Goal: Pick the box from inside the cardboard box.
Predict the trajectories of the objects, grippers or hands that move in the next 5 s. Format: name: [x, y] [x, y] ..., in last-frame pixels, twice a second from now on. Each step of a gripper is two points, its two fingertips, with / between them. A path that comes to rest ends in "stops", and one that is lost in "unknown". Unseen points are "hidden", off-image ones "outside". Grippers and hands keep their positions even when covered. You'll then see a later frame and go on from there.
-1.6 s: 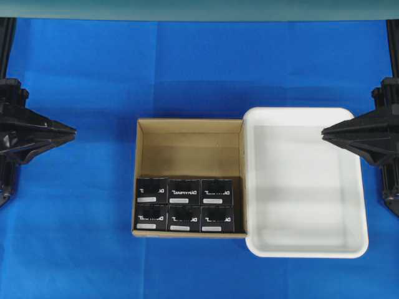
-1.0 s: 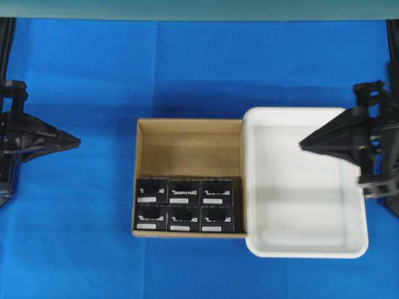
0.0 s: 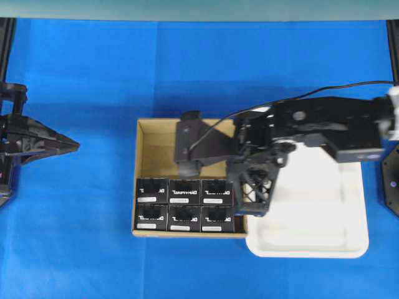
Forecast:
small black box with white label: [217, 192] [217, 192] [217, 192] [217, 192] [217, 192] [216, 183] [216, 171] [216, 160] stops
robot's right gripper: [231, 182]/[231, 181] [222, 203]/[219, 166] [214, 205]/[214, 168] [212, 207]/[213, 171] [212, 206]/[213, 170] [212, 189]/[215, 154] [214, 168]/[218, 134] [214, 167]/[218, 133] [211, 157]/[216, 120] [241, 104]/[245, 57] [246, 102]/[248, 55]

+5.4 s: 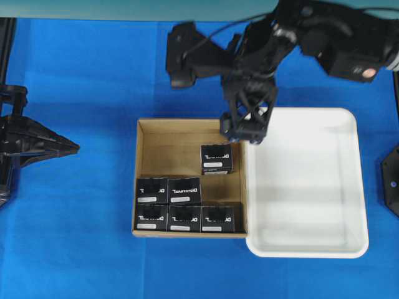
small black box with white label: [216, 159] [216, 159] [216, 159] [216, 160] [217, 161] [215, 157] [225, 120] [253, 84] [282, 79] [296, 102] [290, 127]
robot's left gripper: [67, 142]/[67, 142] [67, 142]/[67, 142] [68, 141]/[68, 141] [69, 141]/[69, 141] [69, 141]/[69, 141] [69, 141]/[69, 141] [68, 141]/[68, 141] [56, 136]/[56, 136] stops
robot's right gripper: [225, 140]/[223, 97] [214, 165]/[209, 126] [216, 175]/[212, 137] [213, 180]/[209, 143] [214, 185]/[210, 149] [212, 177]/[210, 154] [216, 132]/[215, 105] [247, 86]/[243, 54] [283, 73]/[281, 41] [299, 116]/[295, 89] [294, 146]/[290, 122]

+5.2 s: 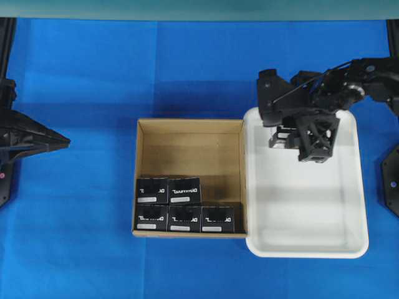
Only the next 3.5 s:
small black box with white label: [286, 133] [280, 134] [275, 134] [270, 135] stops
robot's right gripper: [286, 148]/[283, 124] [273, 149]/[270, 126] [270, 150]/[267, 127] [269, 149]/[266, 126] [266, 152]/[262, 116] [263, 132]/[260, 92] [267, 126]/[267, 84] [276, 125]/[278, 81]

